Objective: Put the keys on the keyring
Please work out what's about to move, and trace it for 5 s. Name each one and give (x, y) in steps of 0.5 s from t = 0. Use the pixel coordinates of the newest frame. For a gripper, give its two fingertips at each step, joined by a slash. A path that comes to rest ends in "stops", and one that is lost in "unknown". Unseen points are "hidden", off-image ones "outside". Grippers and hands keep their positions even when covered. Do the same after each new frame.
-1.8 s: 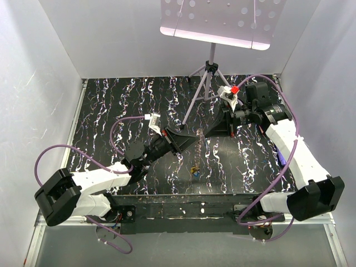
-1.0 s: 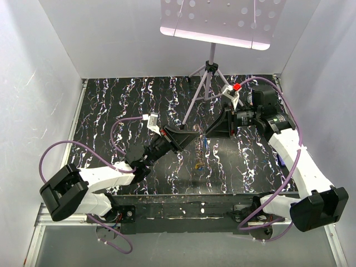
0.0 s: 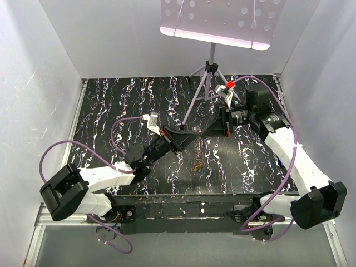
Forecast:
large metal keyring with tagged keys: (199, 149) (199, 157) (199, 163) (198, 166) (199, 167) (199, 168) (199, 169) (199, 166) (199, 161) (197, 157) (197, 154)
robot's left gripper: (199, 133)/(199, 133) (184, 127)/(186, 132) (188, 137)/(191, 140) (196, 149)/(198, 149) (197, 150)/(199, 151) (199, 152)/(200, 153) (199, 153)/(200, 153) (197, 152)/(198, 152) (197, 147)/(198, 148) (196, 140)/(197, 141) (198, 139)/(199, 140)
robot's right gripper: (200, 135)/(200, 135) (201, 139)/(201, 139) (198, 152)/(198, 152) (198, 152)/(198, 152) (198, 152)/(198, 152) (198, 152)/(198, 152) (199, 154)/(199, 152) (206, 149)/(205, 145) (207, 139)/(205, 132) (207, 137)/(205, 131) (203, 137)/(203, 132)

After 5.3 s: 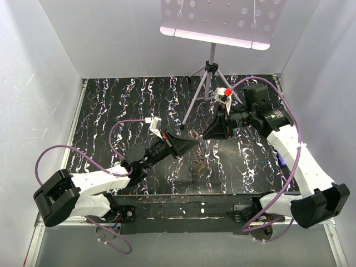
large metal keyring with tagged keys: (198, 152) (198, 153) (198, 153) (196, 151) (198, 156) (199, 157) (198, 156) (199, 159) (197, 162) (196, 165) (197, 166)
robot's left gripper: (199, 140)/(199, 140) (198, 140)/(198, 140) (197, 139)/(197, 139) (198, 137)/(198, 138) (199, 141)/(199, 141) (200, 142)/(200, 142) (199, 141)/(200, 141) (192, 137)/(193, 139) (190, 132)/(192, 138) (197, 144)/(199, 146) (200, 149)/(202, 150)
robot's right gripper: (203, 136)/(203, 134) (202, 137)/(202, 137) (202, 138)/(202, 138) (201, 141)/(201, 141) (203, 142)/(202, 139) (201, 142)/(200, 139) (200, 142)/(200, 141) (200, 144)/(200, 144) (200, 150)/(200, 150) stops

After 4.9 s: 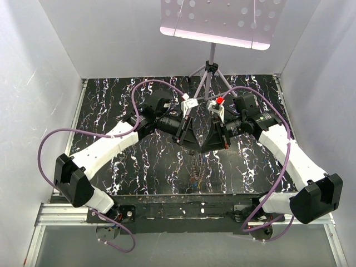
large metal keyring with tagged keys: (196, 166) (199, 166) (202, 165) (196, 161) (195, 150) (203, 153) (195, 152) (199, 152) (196, 151) (194, 151) (197, 152)
robot's left gripper: (200, 149)/(201, 150) (200, 152)/(200, 152) (200, 151)/(200, 151) (195, 148)/(195, 148) (196, 136)/(196, 136) (199, 137)/(200, 138) (200, 138)/(200, 138) (200, 136)/(200, 136) (200, 134)/(200, 135) (196, 136)/(197, 136) (198, 138)/(198, 138)
robot's right gripper: (200, 150)/(200, 150) (200, 150)/(200, 150) (201, 150)/(200, 148) (210, 139)/(209, 134) (210, 138)/(208, 130) (208, 142)/(205, 134) (206, 138)/(205, 136) (203, 138)/(203, 138) (203, 138)/(203, 137) (207, 138)/(206, 134) (203, 138)/(201, 133)

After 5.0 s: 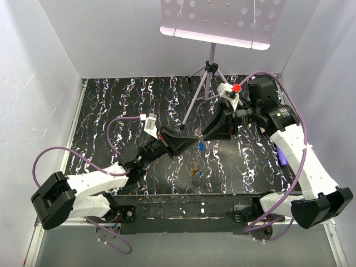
large metal keyring with tagged keys: (197, 152) (196, 153) (196, 153) (196, 157) (195, 161) (195, 160) (194, 159) (187, 151) (155, 128) (142, 119) (152, 120)
robot's left gripper: (198, 138)/(198, 138) (198, 137)/(198, 138) (196, 136)/(196, 139) (188, 135)/(190, 141) (194, 143)/(195, 145) (200, 147)/(200, 148) (194, 145)/(194, 145) (187, 132)/(187, 133) (155, 110)/(156, 110) (142, 104)/(143, 104) (122, 89)/(141, 88)
robot's right gripper: (203, 138)/(202, 133) (200, 139)/(199, 137) (199, 139)/(199, 139) (200, 145)/(200, 145) (199, 147)/(199, 147) (199, 147)/(199, 147) (203, 146)/(201, 141) (207, 142)/(205, 136) (221, 137)/(222, 131) (228, 137)/(231, 132) (231, 137)/(234, 132)

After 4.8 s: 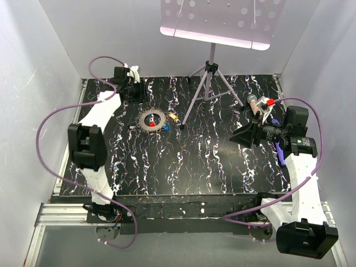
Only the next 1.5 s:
robot's left gripper: (142, 101)/(148, 101) (113, 97)/(133, 101) (116, 123)/(134, 124) (115, 124)/(133, 125)
robot's right gripper: (230, 137)/(233, 132) (234, 136)/(239, 130) (244, 128)/(260, 121) (254, 121)/(272, 122)

